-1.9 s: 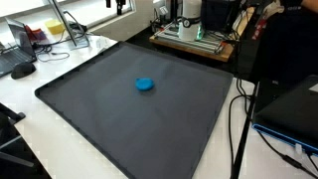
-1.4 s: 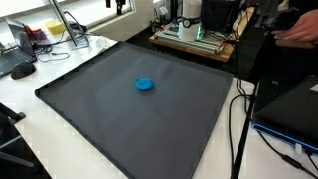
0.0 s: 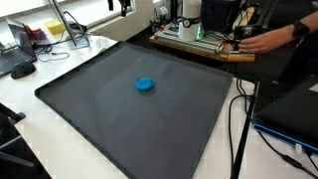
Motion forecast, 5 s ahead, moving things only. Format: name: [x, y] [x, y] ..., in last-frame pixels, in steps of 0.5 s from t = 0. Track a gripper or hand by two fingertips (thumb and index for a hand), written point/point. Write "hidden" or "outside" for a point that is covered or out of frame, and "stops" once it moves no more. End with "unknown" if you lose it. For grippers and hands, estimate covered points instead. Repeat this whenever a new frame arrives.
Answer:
wooden roller with black grip: [244, 45] [252, 47] [250, 50] [210, 37] [190, 33] [188, 30] [185, 28] [188, 28] [190, 29] stops
human hand: [248, 40]/[240, 42] [256, 42]/[248, 44] [255, 45]/[247, 47] [213, 30]/[204, 32] [193, 26]/[184, 27] [191, 23]/[182, 24] [189, 20]/[180, 21] [191, 21]/[182, 22] [193, 21]/[184, 23] stops
gripper: [111, 10]/[122, 16] [135, 24]/[152, 25] [162, 21]/[183, 17] [169, 13]/[192, 8] [169, 13]/[192, 8] [168, 13]/[190, 8] [173, 15]/[190, 11] [178, 16]/[193, 13] [180, 18]/[196, 14] [179, 17]/[197, 13] [182, 17]/[194, 15]

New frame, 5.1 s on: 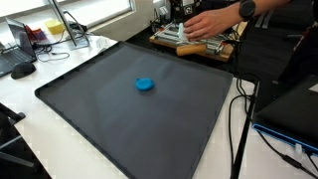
wooden roller with black grip: [190, 31] [185, 26] [169, 9] [163, 16] [156, 23] [150, 31] [141, 49] [137, 61] [139, 66] [141, 71] [142, 74]
human hand: [193, 23]/[184, 25] [276, 58]/[271, 63] outside outside outside outside outside outside outside outside outside
gripper: [181, 17]/[193, 15] [176, 10]/[188, 8] outside outside outside [145, 12]/[155, 16] [133, 34]/[142, 39] [128, 46]/[136, 52] [133, 55]/[142, 61] [135, 59]/[146, 66] [140, 63]/[150, 71]

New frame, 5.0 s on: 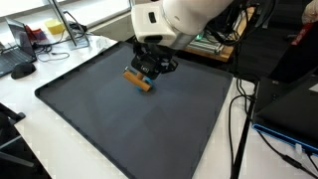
wooden roller with black grip: [142, 74] [142, 82] [139, 80] [126, 70] [116, 59] [116, 57] [120, 57] [122, 58] [121, 60] stops
human hand: outside outside outside outside [273, 5]/[269, 12] [271, 4]/[266, 11] [267, 3]/[262, 9] [265, 2]/[260, 8] outside outside outside
gripper: [140, 63]/[150, 71] [143, 72]/[153, 80] [134, 66]/[144, 74] [117, 53]/[126, 61] [102, 40]/[108, 45] [102, 37]/[106, 39] [110, 40]/[113, 42] [116, 43]/[117, 45] [115, 45]/[115, 48] [117, 48]/[117, 51] [115, 48]/[114, 50]

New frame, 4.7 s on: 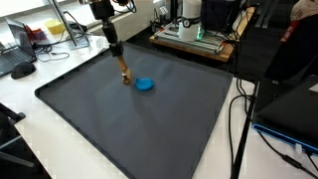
wooden roller with black grip: [122, 63] [120, 61] [123, 57] [127, 53] [137, 53] [142, 55] [142, 58] [146, 56] [149, 50] [141, 43] [140, 48]
gripper: [118, 49]/[117, 52] [116, 48]/[114, 50] [118, 45]/[118, 46] [124, 40]/[127, 40] [133, 39]/[139, 39] [139, 40]/[147, 41] [142, 45]/[150, 47] [144, 41]/[153, 45] [147, 32]/[157, 37] [136, 23]/[145, 28] [131, 29]/[138, 33]

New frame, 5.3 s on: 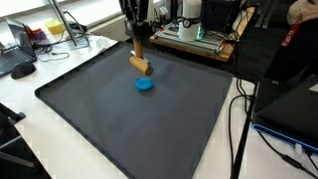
wooden roller with black grip: [140, 49] [141, 50] [138, 51] [139, 56] [142, 62] [144, 66] [143, 68] [140, 70] [138, 71] [135, 72] [128, 76]
gripper: [132, 30]/[138, 34] [133, 31]/[139, 35] [131, 32]/[136, 36] [134, 38]/[136, 43] [138, 44]/[139, 49] [140, 48]/[141, 54] [139, 51]/[140, 57] [136, 53]/[136, 59] [134, 54]/[134, 60] [131, 55]/[131, 61] [125, 59]/[125, 65]

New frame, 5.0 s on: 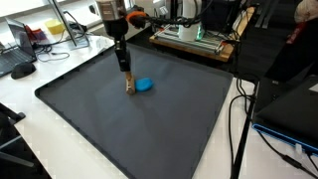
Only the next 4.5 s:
wooden roller with black grip: [128, 76] [125, 77] [126, 76] [127, 75] [131, 73] [135, 71] [138, 71] stops
gripper: [125, 59]/[125, 65] [121, 60]/[121, 66] [122, 60]/[122, 66] [123, 57]/[123, 63] [127, 52]/[127, 58] [131, 53]/[131, 59] [133, 54]/[133, 60] stops

